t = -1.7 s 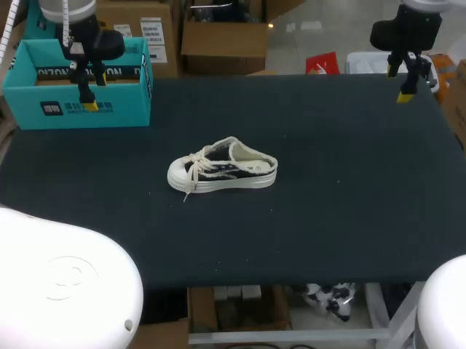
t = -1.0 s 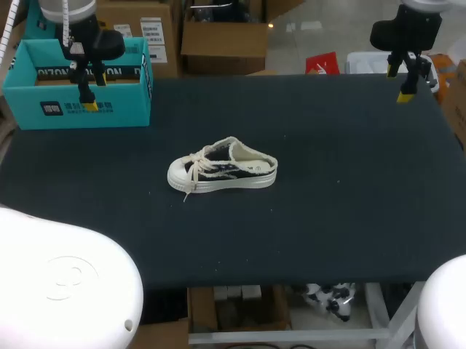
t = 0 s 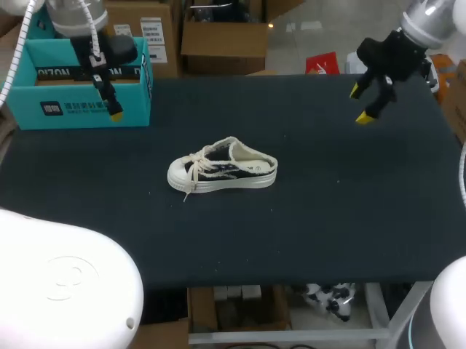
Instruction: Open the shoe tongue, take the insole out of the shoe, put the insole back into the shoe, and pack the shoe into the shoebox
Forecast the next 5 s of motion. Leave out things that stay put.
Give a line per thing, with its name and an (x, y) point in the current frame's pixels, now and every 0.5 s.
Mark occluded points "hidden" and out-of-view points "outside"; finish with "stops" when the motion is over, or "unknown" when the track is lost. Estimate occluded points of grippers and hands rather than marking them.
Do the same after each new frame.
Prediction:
robot's left gripper: (113, 104) (127, 117) (135, 119) (173, 132) (177, 136) (193, 144) (200, 149) (205, 150) (207, 152) (209, 153) (211, 153)
robot's right gripper: (358, 106) (328, 126) (326, 126) (296, 145) (283, 154) (279, 159) (276, 162) (274, 165) (268, 168) (262, 171) (259, 171)

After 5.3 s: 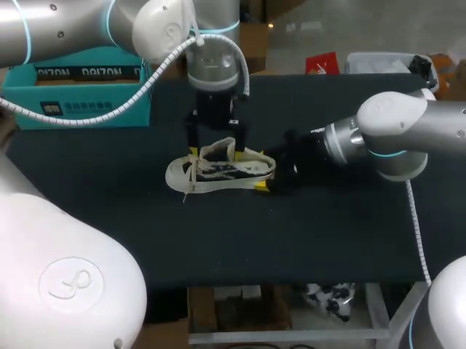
robot's left gripper: (216, 152) (221, 151) (223, 149) (214, 146) (185, 154) (183, 153) (190, 131) (214, 125) (216, 119) (229, 132) (228, 151)

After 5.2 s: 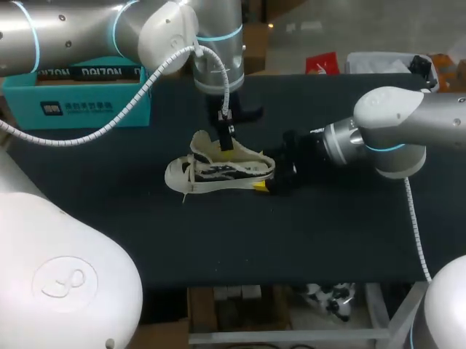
blue and white insole: (224, 171) (224, 171) (224, 171) (224, 172) (224, 173) (224, 173) (224, 172) (225, 170) (225, 168) (226, 166) (230, 160)
robot's left gripper: (228, 150) (225, 157) (225, 170) (224, 175) (223, 177) (223, 178) (224, 173) (225, 168) (227, 162) (229, 157) (231, 151)

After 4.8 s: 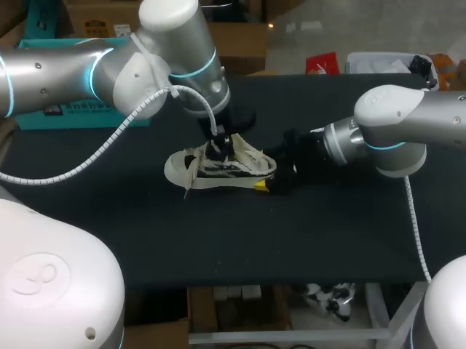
black and cream canvas shoe: (220, 167) (220, 167) (220, 168) (222, 167) (222, 167) (222, 167) (222, 167) (222, 167) (222, 168) (226, 159) (228, 155)
blue and white insole: (226, 164) (234, 156) (246, 135) (252, 123) (227, 121) (185, 132) (149, 144) (143, 154) (144, 156) (167, 134) (198, 114)
robot's left gripper: (232, 151) (234, 148) (246, 125) (255, 113) (221, 108) (170, 121) (144, 133) (137, 145) (140, 146) (157, 131) (200, 103)
robot's right gripper: (258, 171) (258, 172) (258, 172) (272, 167) (282, 139) (256, 126) (244, 135) (236, 147) (233, 147) (235, 141) (242, 140)

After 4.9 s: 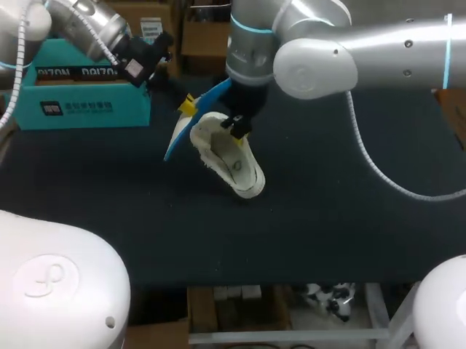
black and cream canvas shoe: (227, 153) (234, 160) (238, 162) (242, 163) (245, 165) stops
blue and white insole: (194, 116) (216, 109) (221, 111) (223, 112) (226, 114) (231, 120) (239, 130) (247, 140) (248, 144) (258, 150) (265, 153)
robot's left gripper: (192, 105) (220, 94) (224, 97) (221, 101) (228, 102) (229, 107) (235, 115) (253, 127) (251, 130) (260, 136) (266, 140)
robot's right gripper: (241, 138) (249, 148) (254, 153) (266, 152) (274, 150) (284, 142) (306, 138) (292, 140) (293, 148) (287, 148) (280, 157)

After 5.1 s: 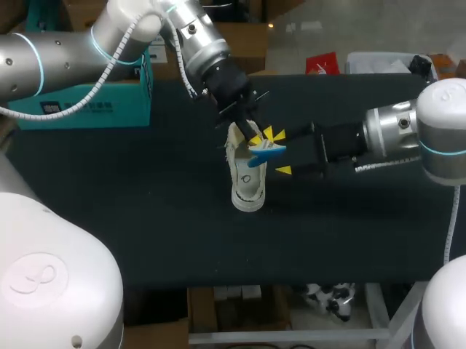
blue and white insole: (266, 153) (266, 155) (268, 157) (279, 160) (281, 164) (280, 161) (277, 156) (275, 156) (263, 154) (256, 161) (254, 161)
robot's left gripper: (267, 141) (270, 144) (265, 146) (249, 135) (245, 119) (248, 115) (243, 128) (244, 137) (249, 150) (239, 152) (239, 154)
robot's right gripper: (280, 157) (281, 156) (283, 156) (287, 158) (289, 164) (290, 163) (285, 157) (282, 157) (274, 159) (269, 166) (268, 167)

